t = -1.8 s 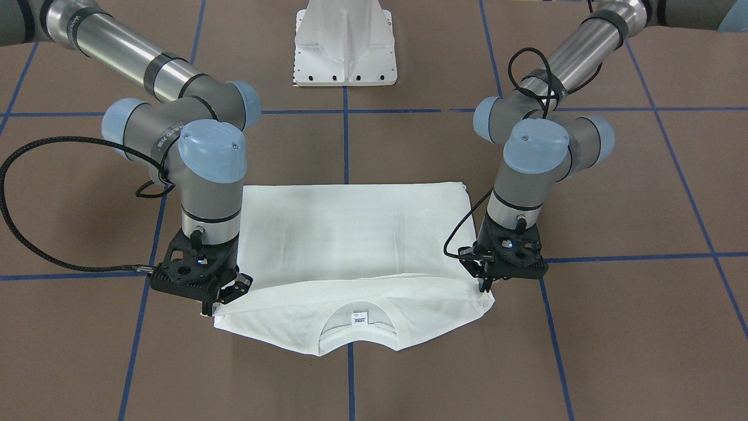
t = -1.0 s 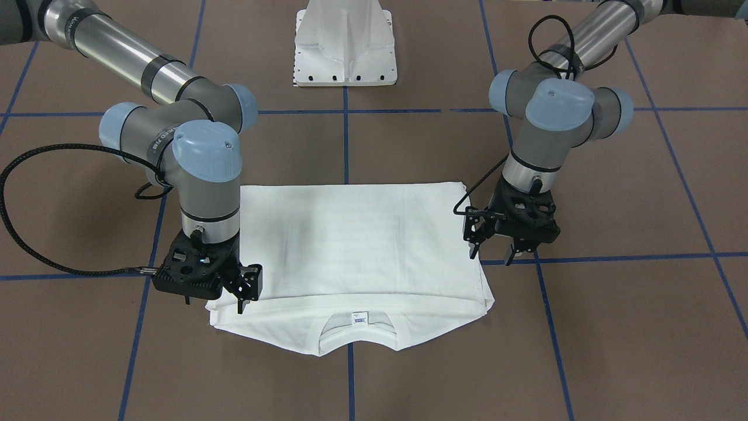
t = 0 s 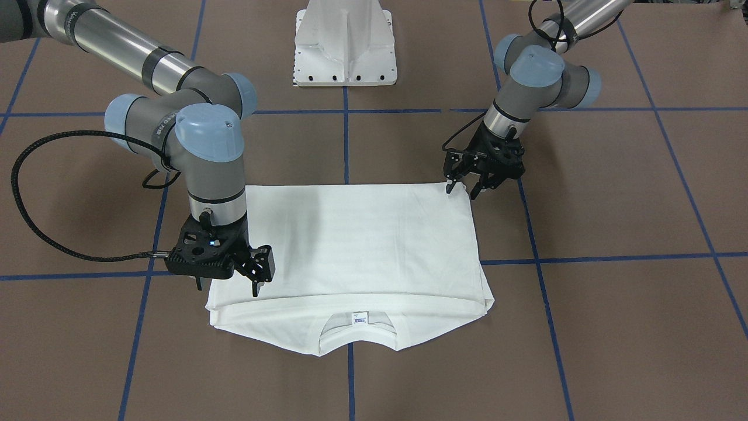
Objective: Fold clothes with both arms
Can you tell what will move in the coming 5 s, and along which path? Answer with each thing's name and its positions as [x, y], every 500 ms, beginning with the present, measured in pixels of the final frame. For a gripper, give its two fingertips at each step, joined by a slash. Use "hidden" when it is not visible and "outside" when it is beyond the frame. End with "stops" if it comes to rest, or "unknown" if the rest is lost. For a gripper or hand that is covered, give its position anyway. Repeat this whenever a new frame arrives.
white t-shirt: [352, 263] [352, 263] [390, 271] [428, 280] [442, 289] [457, 298] [462, 301] [462, 301] [461, 301] [459, 301] [429, 295]
robot's left gripper: [475, 198]/[445, 190] [454, 192]/[453, 192] [485, 208]/[484, 208] [572, 303]/[571, 303] [593, 370]/[591, 369] [610, 348]/[563, 341] [615, 335]/[563, 327] stops
robot's right gripper: [254, 294]/[204, 288] [256, 292]/[206, 286] [262, 288]/[213, 282] [275, 278]/[227, 274] [291, 267]/[243, 264] [340, 288]/[295, 283] [377, 315]/[337, 312] [375, 318]/[346, 317] [368, 318]/[347, 318] [359, 314]/[355, 314] [311, 260]/[308, 260]

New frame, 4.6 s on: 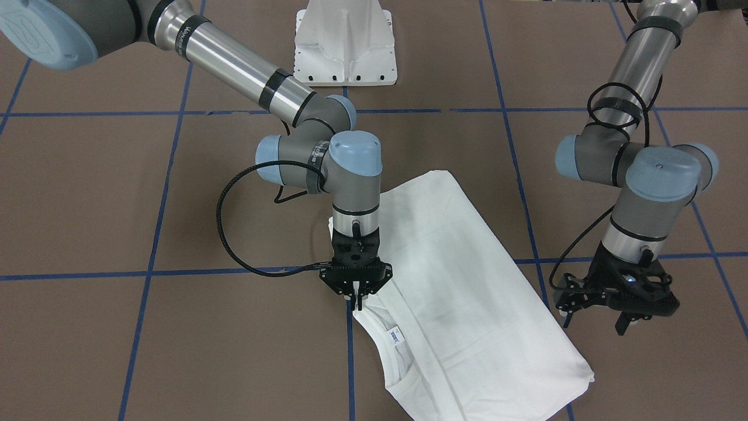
white t-shirt: [458, 301] [423, 293] [388, 286] [361, 281] stops
robot's left gripper: [616, 332]/[565, 325] [613, 331]/[562, 323] [610, 330]/[559, 322] [609, 330]/[558, 322] [608, 329]/[557, 321] [607, 329]/[556, 321] [605, 328]/[554, 320] [604, 328]/[553, 320] [601, 327]/[551, 319] [593, 324]/[543, 315] [559, 272]/[514, 261]
robot's right gripper: [357, 309]/[353, 309] [302, 247]/[300, 247] [292, 220]/[284, 221] [338, 229]/[294, 230] [336, 231]/[294, 231] [333, 223]/[292, 223] [329, 222]/[289, 221] [322, 220]/[282, 219] [292, 209]/[251, 208] [262, 198]/[219, 197] [287, 177]/[242, 181]

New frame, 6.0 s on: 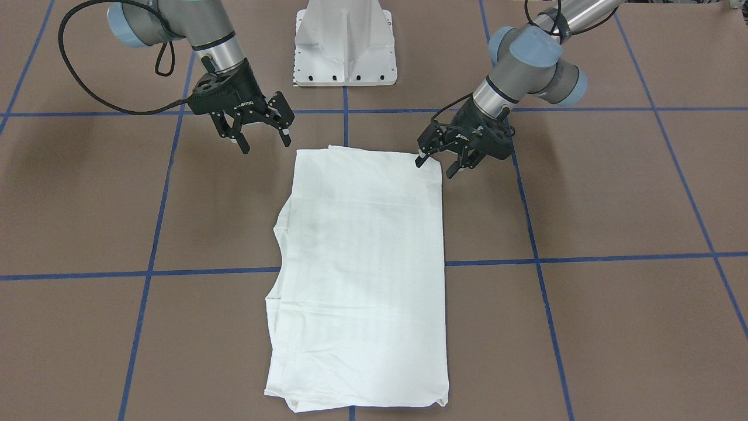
robot's left gripper: [447, 177]/[417, 166] [443, 177]/[416, 167] [439, 171]/[412, 161] [438, 170]/[412, 160] [444, 168]/[417, 159] [439, 169]/[416, 160] [425, 166]/[423, 165] stops
robot's right gripper: [288, 147]/[249, 153] [287, 147]/[249, 153] [286, 148]/[248, 154] [286, 148]/[248, 154] [286, 148]/[248, 154] [286, 148]/[248, 154] [286, 148]/[248, 154] [294, 145]/[258, 146] [323, 140]/[292, 130] [334, 151]/[309, 139] [339, 158]/[316, 145]

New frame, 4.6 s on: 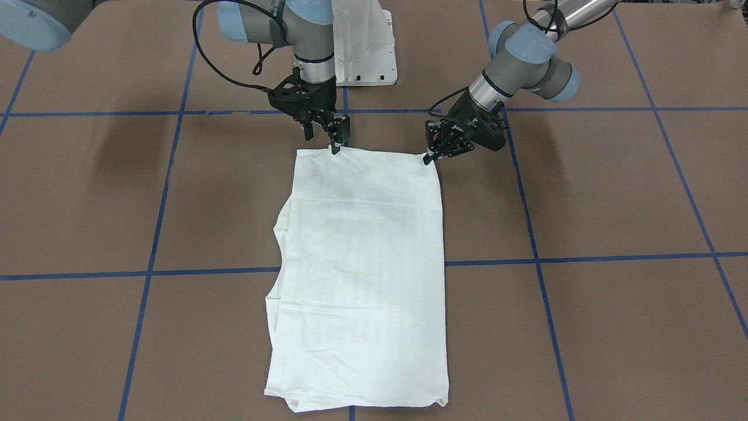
white t-shirt: [361, 281] [361, 281] [361, 281] [361, 281] [361, 281] [361, 281] [359, 264] [358, 246] [358, 227] [363, 207] [363, 228]
robot's left gripper: [426, 164]/[425, 164] [426, 164]/[425, 164] [426, 164]/[425, 164] [425, 164]/[425, 163] [425, 164]/[425, 163] [425, 163]/[424, 162] [423, 161]/[423, 160] [418, 149]/[417, 149] [417, 98]/[416, 98] [405, 93]/[404, 93] [419, 161]/[418, 160]
robot's right gripper: [335, 153]/[310, 140] [339, 158]/[317, 145] [338, 161]/[318, 149] [339, 162]/[320, 151] [337, 161]/[324, 154] [336, 160]/[328, 155] [331, 161]/[331, 160] [320, 147]/[319, 147] [312, 99]/[312, 99] [306, 99]/[305, 98] [308, 144]/[307, 144]

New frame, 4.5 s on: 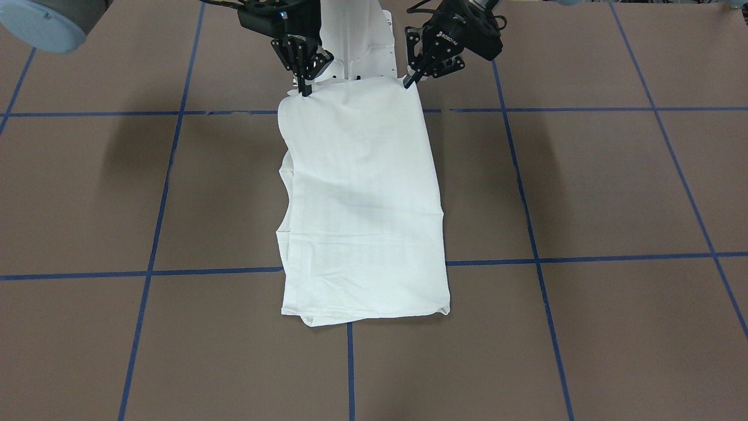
white t-shirt: [363, 205] [363, 226] [363, 248] [364, 259] [365, 259] [366, 260] [366, 260] [366, 260] [354, 274] [333, 301] [333, 301]
robot's left gripper: [406, 89]/[405, 89] [417, 152]/[416, 152] [421, 247]/[420, 247] [435, 285]/[434, 285] [442, 288]/[437, 287] [494, 290]/[457, 281] [511, 285]/[465, 273] [511, 285]/[465, 273] [511, 285]/[465, 273] [512, 283]/[466, 271] [514, 270]/[468, 256]
robot's right gripper: [306, 96]/[305, 96] [307, 138]/[306, 137] [328, 218]/[326, 217] [326, 270]/[325, 269] [323, 276]/[321, 275] [350, 278]/[319, 265] [367, 266]/[326, 250] [373, 249]/[332, 238] [338, 282]/[296, 271] [309, 329]/[264, 318] [327, 324]/[278, 316]

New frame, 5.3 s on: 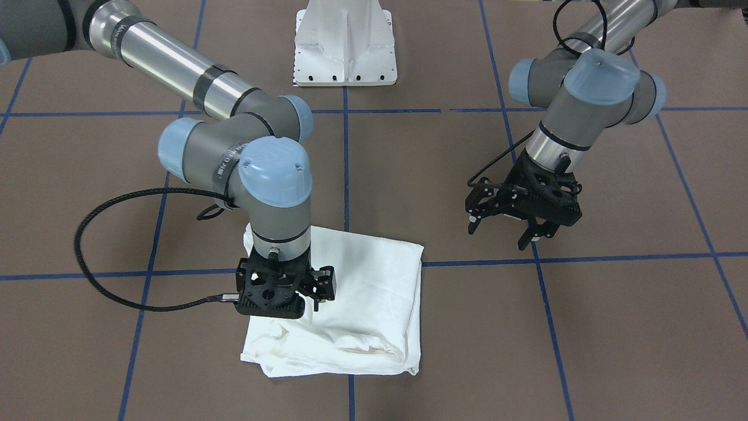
robot's left gripper: [518, 246]/[472, 231] [560, 185]/[511, 169] [713, 165]/[656, 147] outside outside outside outside outside outside stops
robot's right gripper: [313, 307]/[262, 302] [194, 262]/[134, 266] [16, 213]/outside outside outside outside outside stops

